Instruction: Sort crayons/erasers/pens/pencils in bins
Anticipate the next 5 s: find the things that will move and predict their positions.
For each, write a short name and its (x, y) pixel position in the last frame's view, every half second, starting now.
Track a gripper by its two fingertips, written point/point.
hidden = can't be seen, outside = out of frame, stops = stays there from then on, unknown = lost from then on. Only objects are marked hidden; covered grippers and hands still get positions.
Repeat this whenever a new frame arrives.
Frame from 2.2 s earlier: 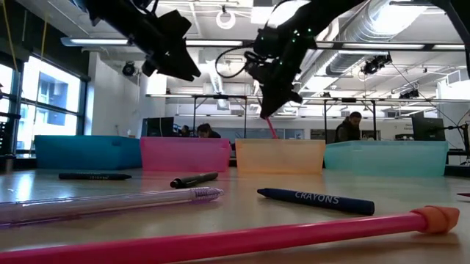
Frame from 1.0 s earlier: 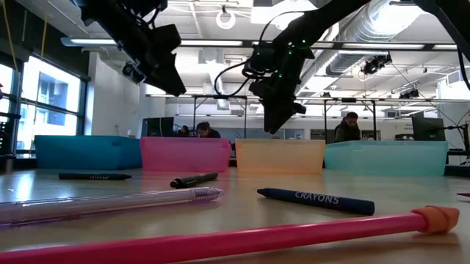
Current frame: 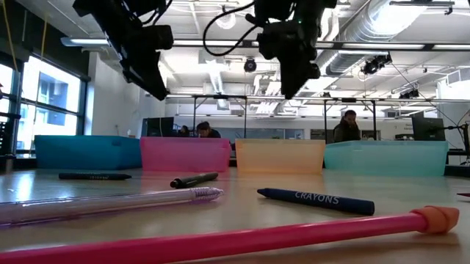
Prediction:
pink pencil with eraser cap: (465, 194) (465, 194) (465, 194) (465, 194) (465, 194) (465, 194) (465, 194) (465, 194) (460, 175) (455, 157) (425, 130)
robot's left gripper: (164, 100)/(166, 97) (164, 99)/(166, 96) (164, 100)/(167, 96) (162, 100)/(166, 97) (162, 101)/(166, 97) (162, 101)/(167, 97) (162, 101)/(167, 97) (161, 101)/(167, 97) (161, 101)/(167, 97) (154, 105)/(159, 101) (155, 104)/(160, 101)
robot's right gripper: (285, 94)/(288, 98) (352, 118)/(354, 122) (455, 112)/(445, 117) outside outside outside outside outside outside outside outside

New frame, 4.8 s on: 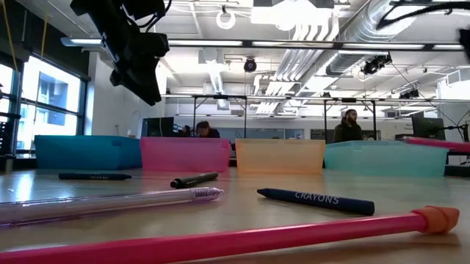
pink pencil with eraser cap: (452, 145) (385, 108) (291, 93) (263, 74) (267, 92) (275, 125) hidden hidden hidden hidden hidden
robot's left gripper: (154, 105)/(159, 102) (157, 103)/(161, 101) (170, 96)/(172, 95) (175, 93)/(177, 93) (174, 96)/(180, 93) (161, 111)/(168, 108) (141, 118)/(146, 114) (99, 130)/(96, 124) (92, 144)/(83, 142) (96, 181)/(86, 184) (96, 186)/(95, 186)
robot's right gripper: outside (394, 112)/(394, 112) (295, 98)/(295, 98) (257, 77)/(257, 77) (267, 94)/(267, 94) (280, 134)/(280, 134) (284, 143)/(284, 143) (285, 145)/(291, 147) (283, 122)/(289, 125) (284, 112)/(289, 115) (284, 112)/(289, 115)

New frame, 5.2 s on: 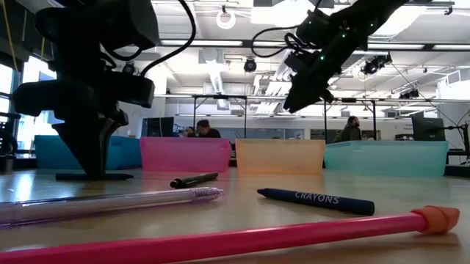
black crayon: (94, 177) (117, 134) (116, 108) (114, 125) hidden hidden hidden hidden hidden hidden hidden
robot's left gripper: (96, 183)/(95, 184) (120, 135)/(120, 135) (121, 105)/(121, 105) (118, 125)/(118, 125) (113, 141)/(113, 141) (114, 149)/(114, 149) (115, 149)/(116, 149) (114, 149)/(118, 150) (129, 135)/(134, 135) (149, 126)/(156, 124) (155, 121)/(163, 116)
robot's right gripper: (285, 109)/(289, 112) (291, 90)/(296, 94) (290, 88)/(295, 92) (288, 85)/(293, 90) (287, 83)/(293, 88) (312, 91)/(319, 97) (356, 91)/(364, 98) (417, 99)/(430, 102) (467, 98)/outside outside outside

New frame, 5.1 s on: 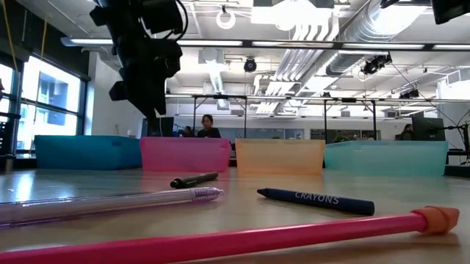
pink eraser: hidden hidden hidden hidden hidden hidden hidden hidden hidden (434, 170) (324, 177)
robot's left gripper: (154, 120)/(162, 115) (150, 117)/(157, 110) (150, 116)/(158, 111) (152, 116)/(160, 111) (154, 115)/(162, 110) (155, 115)/(162, 110) (155, 115)/(162, 111) (151, 118)/(159, 114) (151, 122)/(158, 119) stops
robot's right gripper: outside outside outside outside outside outside outside outside outside (453, 159)/(445, 160) (299, 107)/(299, 110)

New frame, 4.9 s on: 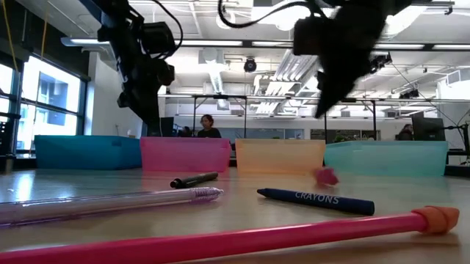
pink eraser: (325, 176) (317, 182) (317, 182) (317, 182) (317, 182) (317, 182) (320, 182) (327, 183) (305, 170) (251, 135) (217, 110)
robot's left gripper: (152, 125)/(156, 121) (151, 126)/(155, 122) (162, 122)/(166, 118) (163, 122)/(167, 118) (163, 122)/(166, 118) (163, 122)/(166, 119) (163, 122)/(166, 118) (163, 122)/(166, 118) (162, 121)/(165, 118) (157, 113)/(161, 111) (155, 112)/(159, 109)
robot's right gripper: (320, 115)/(319, 118) (289, 98)/(294, 106) (286, 112)/(315, 131) (275, 89)/(297, 104) (298, 142)/(324, 150) (300, 170)/(326, 175) (312, 183)/(336, 185) (329, 188)/(337, 188) (303, 172)/(310, 173) (244, 130)/(250, 132) (213, 99)/(217, 102)

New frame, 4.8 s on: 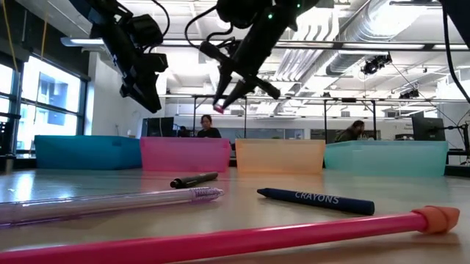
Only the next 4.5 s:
pink eraser: (218, 109) (214, 111) (206, 134) (208, 143) hidden hidden hidden hidden hidden hidden
robot's left gripper: (156, 112)/(159, 109) (154, 113)/(158, 110) (154, 113)/(157, 110) (152, 114)/(155, 111) (147, 116)/(154, 111) (156, 112)/(163, 105) (161, 106)/(170, 98) (178, 84)/(190, 70) (191, 63)/(204, 45) (206, 32)/(217, 11)
robot's right gripper: (217, 104)/(221, 107) (212, 105)/(216, 108) (204, 128)/(208, 131) (206, 130)/(216, 135) (217, 114)/(228, 121) (249, 80)/(257, 84) (273, 65)/(281, 68) (294, 53)/(299, 56) (303, 59)/(308, 60) (304, 59)/(309, 61)

